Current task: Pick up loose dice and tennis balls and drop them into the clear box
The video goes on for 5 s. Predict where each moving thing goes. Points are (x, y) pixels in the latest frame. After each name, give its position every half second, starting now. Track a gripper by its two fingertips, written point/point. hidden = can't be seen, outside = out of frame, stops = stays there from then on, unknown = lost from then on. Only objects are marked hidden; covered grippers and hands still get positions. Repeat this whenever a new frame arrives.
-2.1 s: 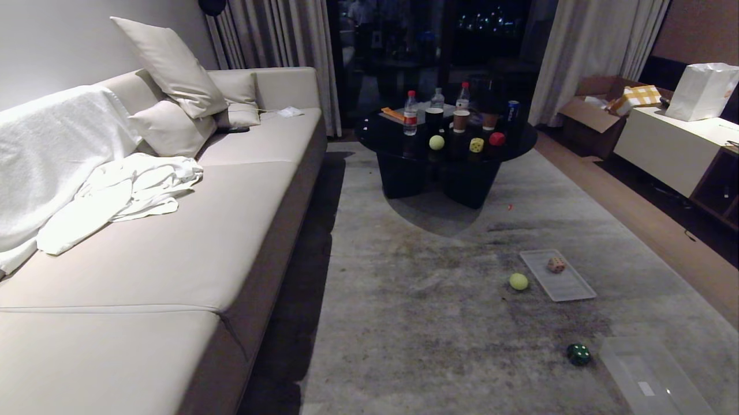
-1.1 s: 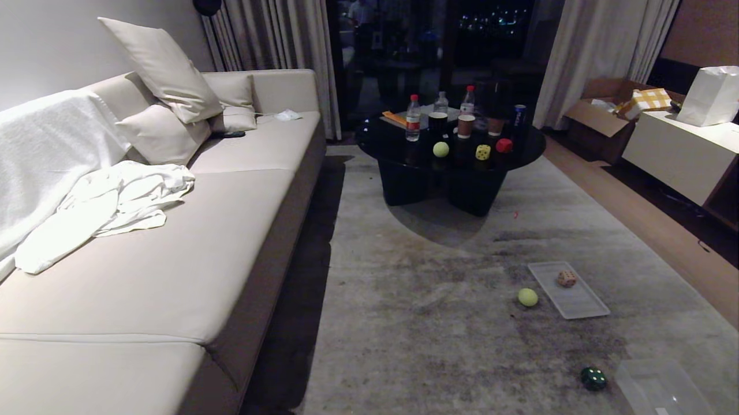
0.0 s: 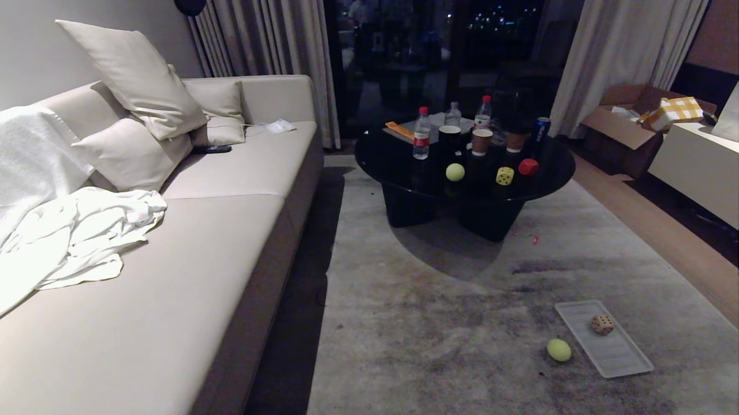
dark green die: hidden hidden (540, 384) (476, 354) (454, 340) (442, 326) (443, 309) (444, 293) (446, 276) (450, 261) (453, 246)
yellow tennis ball: (559, 349) (533, 338) (462, 311) (400, 303) (379, 296) (366, 286) (365, 268) (364, 249) (363, 231) (362, 212) (361, 193)

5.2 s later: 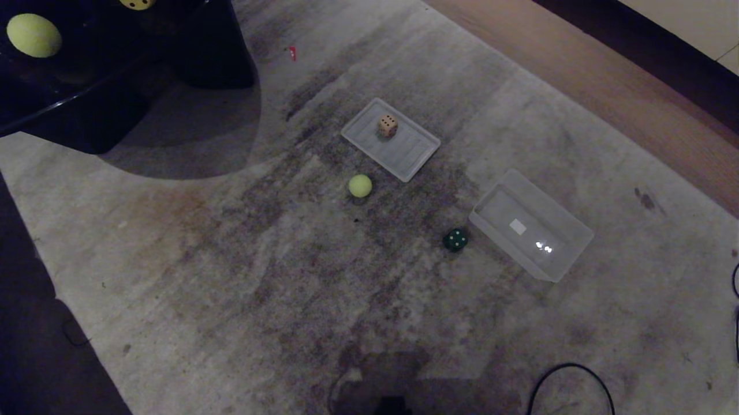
dark green die: (455, 240) (459, 229) (464, 219) (467, 222) (470, 251) (471, 259) (496, 258) (511, 253) (523, 247) (531, 244) (532, 242)
yellow tennis ball: (360, 186) (359, 171) (358, 157) (357, 157) (359, 184) (359, 191) (384, 190) (395, 183) (404, 175) (409, 169) (409, 166)

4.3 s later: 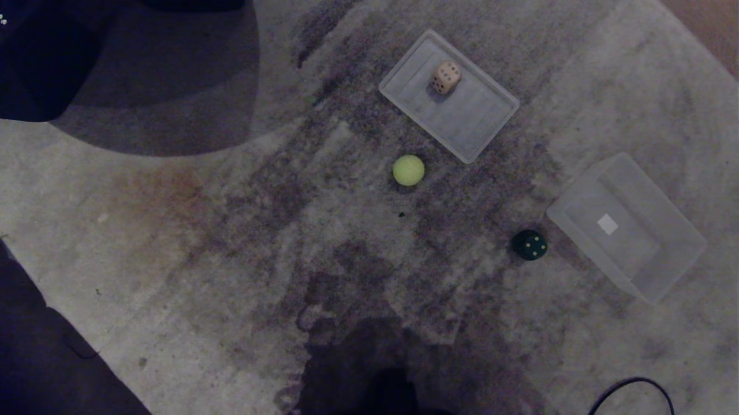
dark green die: (530, 244) (531, 243) (533, 242) (533, 241) (533, 241) (533, 241) (533, 241) (533, 241) (535, 241) (556, 241) (647, 307)
right gripper: outside outside outside outside outside (535, 235)/(554, 255) (523, 232)/(544, 252) (516, 227)/(537, 252) (516, 233)/(532, 247) (538, 234)/(550, 246) (625, 302)/(634, 312)

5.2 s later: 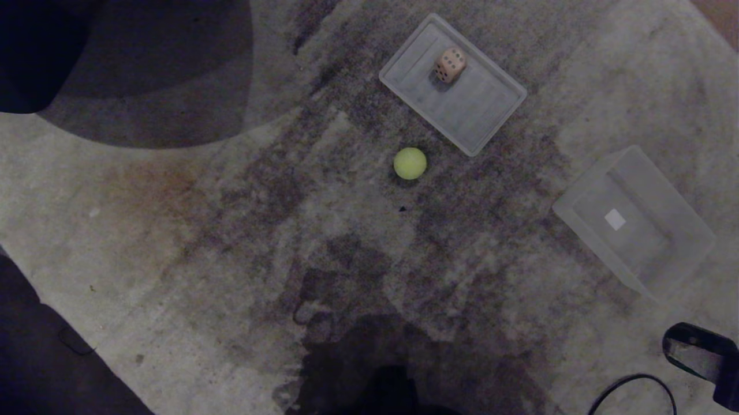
dark green die: (691, 347) (722, 281) (702, 246) (655, 225) (614, 206) (603, 199) (603, 199) (603, 199) (602, 200) (593, 206) (575, 220)
yellow tennis ball: (410, 164) (410, 164) (410, 164) (410, 164) (410, 164) (410, 164) (410, 164) (410, 164) (410, 164) (407, 172) (405, 189)
right gripper: (667, 344)/(676, 352) (700, 276)/(707, 286) (680, 240)/(689, 250) (667, 236)/(682, 251) (663, 253)/(686, 275) (673, 287)/(702, 315) outside outside outside outside outside

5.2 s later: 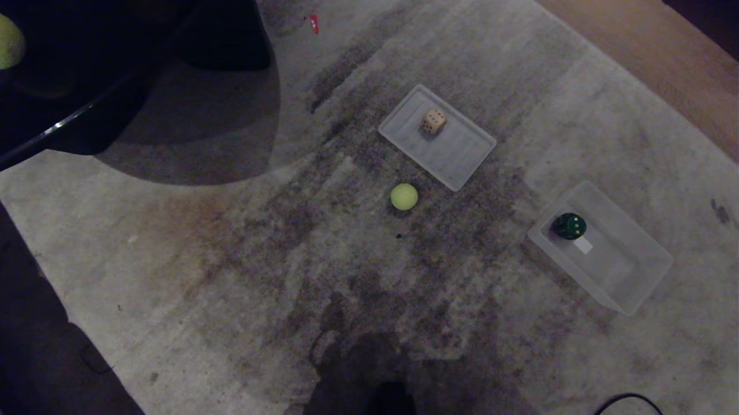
dark green die: (568, 226) (556, 241) (545, 255) (548, 263) (580, 283) (629, 319) (629, 323) (639, 350) (641, 357) (646, 349) (654, 338)
yellow tennis ball: (404, 196) (402, 213) (400, 231) (404, 235) (435, 239) (483, 249) (482, 252) (486, 275) (488, 280) (492, 272) (498, 260)

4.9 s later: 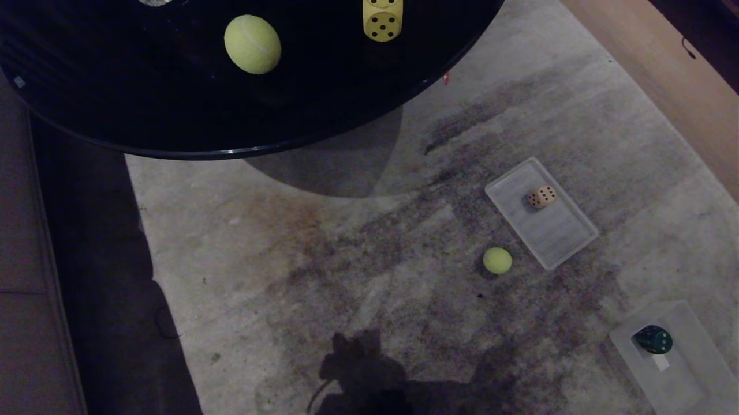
dark green die: (654, 339) (660, 334) (665, 330) stops
yellow tennis ball: (498, 261) (502, 253) (506, 247) (506, 247) (506, 247) (506, 247) (506, 247) (506, 247) (506, 247) (510, 247) (529, 247)
right gripper: outside outside outside outside (608, 278)/(634, 292) (521, 254)/(543, 265) (498, 253)/(521, 262) (486, 249)/(510, 258) (482, 239)/(508, 253) (490, 242)/(509, 253) (509, 243)/(524, 253)

